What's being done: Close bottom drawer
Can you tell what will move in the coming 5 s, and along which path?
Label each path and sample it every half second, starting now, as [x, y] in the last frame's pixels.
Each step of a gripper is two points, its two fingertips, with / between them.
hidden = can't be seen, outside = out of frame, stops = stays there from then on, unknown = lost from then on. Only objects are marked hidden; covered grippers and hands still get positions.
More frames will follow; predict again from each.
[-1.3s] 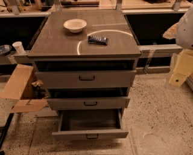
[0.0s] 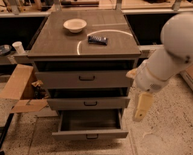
robot gripper with yellow fingers: [127, 75]/[137, 120] [120, 90]/[130, 134] [115, 95]/[123, 137] [113, 105]/[120, 143] [111, 118]/[118, 153] [110, 125]/[118, 153] [109, 132]/[117, 154] [109, 137]/[117, 154] [109, 141]/[114, 154] [109, 144]/[111, 153] [109, 141]/[110, 147]

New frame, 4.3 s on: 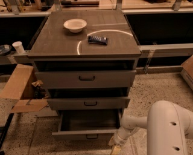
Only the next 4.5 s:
gray drawer with black handle: [90, 125] [90, 125] [90, 125] [90, 124] [90, 125] [90, 123] [90, 120] [90, 120] [90, 118] [90, 117]
robot gripper with yellow fingers: [109, 144]/[112, 154] [109, 142]/[111, 149] [108, 139]/[110, 143] [108, 138]/[109, 140] [109, 138]/[109, 142] [109, 131]/[111, 147] [110, 124]/[112, 147] [108, 123]/[110, 137] [109, 120]/[109, 132] [109, 117]/[109, 131]

